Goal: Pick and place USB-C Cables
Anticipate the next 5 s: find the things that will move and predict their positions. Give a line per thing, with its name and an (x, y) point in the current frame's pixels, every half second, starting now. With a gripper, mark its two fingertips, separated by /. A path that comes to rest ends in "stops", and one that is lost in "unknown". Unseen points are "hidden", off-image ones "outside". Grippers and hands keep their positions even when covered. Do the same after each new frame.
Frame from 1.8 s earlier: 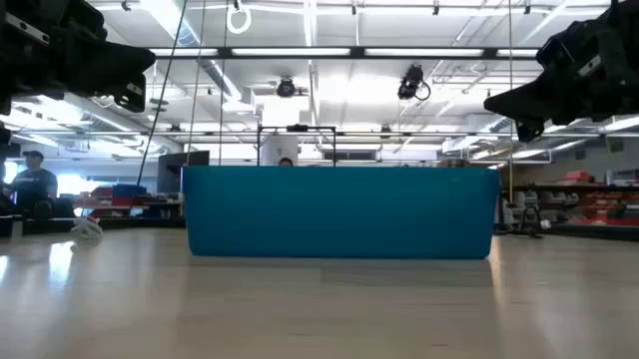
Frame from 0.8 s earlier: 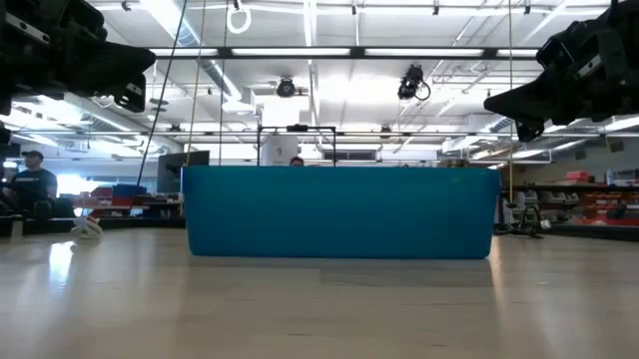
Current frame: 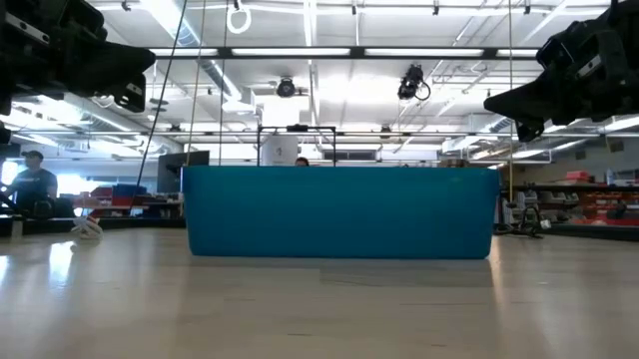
robot's left gripper: (154, 59)/(152, 58) (154, 59)/(152, 57) (154, 59)/(152, 57) (155, 59)/(152, 58) (155, 59)/(152, 58) (155, 60)/(153, 57) (155, 60)/(153, 57) (157, 48)/(155, 45) (165, 70)/(163, 68) (171, 76)/(170, 71) (161, 90)/(167, 75)
robot's right gripper: (485, 104)/(485, 105) (485, 104)/(485, 105) (485, 104)/(485, 105) (485, 104)/(485, 105) (485, 104)/(485, 105) (485, 104)/(485, 105) (485, 104)/(485, 105) (485, 104)/(485, 105) (485, 97)/(484, 98) (484, 75)/(483, 77) (483, 75)/(482, 76)

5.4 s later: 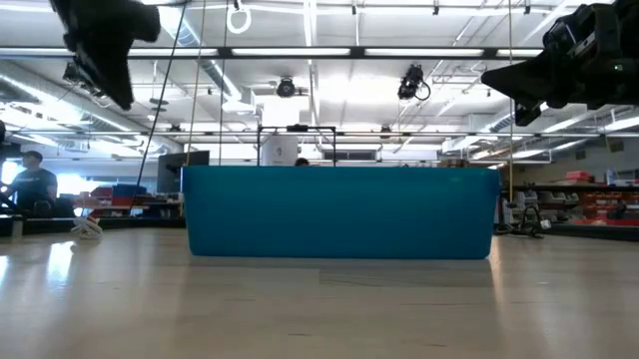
white coiled cable: (87, 227) (87, 227) (87, 227) (89, 227) (99, 228) (103, 228) (101, 217) (139, 183) (236, 123) (294, 109) (304, 144)
robot's left gripper: (129, 111)/(132, 105) (107, 172)/(84, 175) (110, 194)/(71, 196) (82, 218)/(40, 222) (110, 217)/(72, 224) (122, 224)/(87, 232) (95, 230)/(89, 231) (141, 182)/(136, 183) (248, 116)/(247, 116) (310, 90)/(310, 90) (307, 144)/(307, 144)
robot's right gripper: (482, 78)/(482, 79) (483, 77)/(483, 78) (487, 73)/(487, 74) (490, 69)/(489, 70) (490, 66)/(489, 67) (490, 65)/(489, 66) (490, 65)/(489, 66) (490, 60)/(489, 61) stops

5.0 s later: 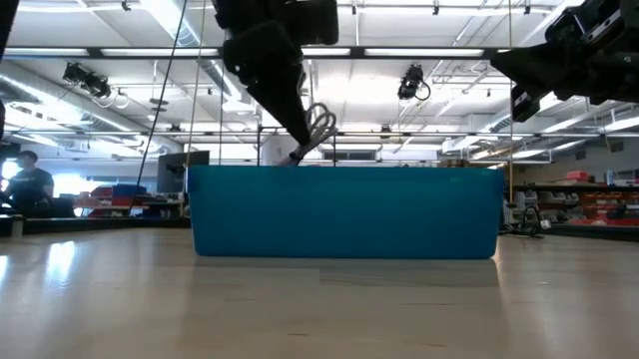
white coiled cable: (304, 144) (285, 160) hidden hidden hidden hidden hidden hidden hidden hidden hidden
robot's left gripper: (307, 144)/(307, 144) (278, 162)/(273, 164) (268, 181)/(250, 185) (252, 137)/(230, 140) (136, 95)/(96, 85) outside outside outside outside outside outside

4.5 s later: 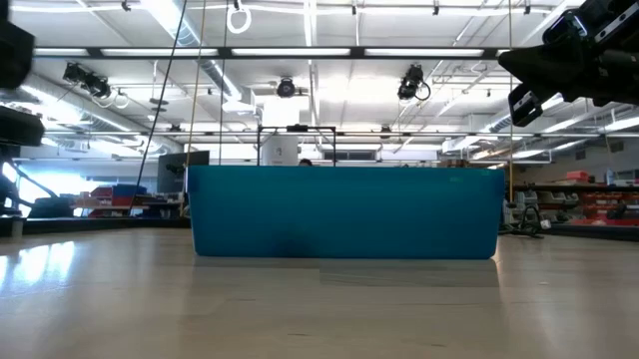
black cable with red strap: hidden hidden hidden (279, 103) (307, 131) (335, 158) hidden hidden hidden hidden hidden
robot's left gripper: outside outside (183, 132)/(175, 130) (304, 109)/(303, 105) (338, 122)/(339, 120) (341, 175)/(342, 175) (350, 174)/(351, 174) (371, 95)/(375, 90) (321, 130)/(327, 128) (299, 169)/(312, 165) (284, 191)/(298, 188)
robot's right gripper: (500, 59)/(499, 61) (500, 59)/(499, 61) (501, 59)/(499, 61) (501, 59)/(500, 60) (504, 57)/(502, 58) (504, 56)/(502, 58) (502, 59)/(501, 60) (477, 44)/(473, 51) (424, 84)/(425, 90) (411, 117)/(413, 122) (410, 115)/(412, 120)

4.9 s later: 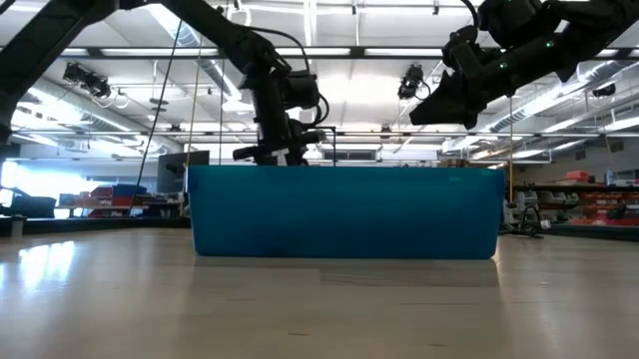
black cable with red strap: hidden hidden hidden hidden hidden hidden hidden (374, 142) (376, 174) (380, 182) hidden
robot's left gripper: (284, 190)/(298, 188) (282, 208)/(304, 205) (287, 229)/(311, 225) (291, 229)/(303, 228) (301, 216)/(305, 216) (320, 171)/(324, 170) (347, 143)/(349, 141) (366, 153)/(368, 152) (372, 180)/(374, 180) (374, 192)/(378, 192) (370, 185)/(377, 187)
robot's right gripper: (410, 116)/(412, 121) (409, 112)/(410, 117) (408, 110)/(409, 115) (408, 109)/(409, 115) (408, 109)/(409, 115) (411, 108)/(412, 113) (422, 105)/(424, 109) (424, 106)/(426, 111) stops

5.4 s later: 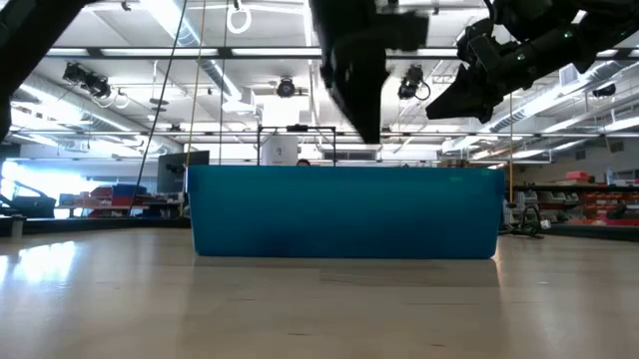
black loosely bundled cable: (519, 223) (519, 223) (519, 223) (519, 223) (519, 223) (519, 223) (519, 223) (518, 224) (508, 220) (474, 197) (429, 164)
robot's left gripper: (368, 147)/(374, 149) (421, 19)/(432, 10) (426, 12)/(439, 1) (315, 55)/(322, 45) (283, 63)/(287, 53) (264, 73)/(261, 63) (263, 73)/(259, 62) (261, 71)/(256, 60) (260, 73)/(256, 61) stops
robot's right gripper: (426, 110)/(428, 115) (430, 117)/(431, 121) (434, 123)/(436, 127) (457, 150)/(461, 152) (470, 171)/(475, 171) (517, 193)/(520, 191) (530, 196)/(528, 192) (535, 212)/(530, 208) (529, 210)/(529, 210) (461, 162)/(461, 162) (413, 87)/(413, 87)

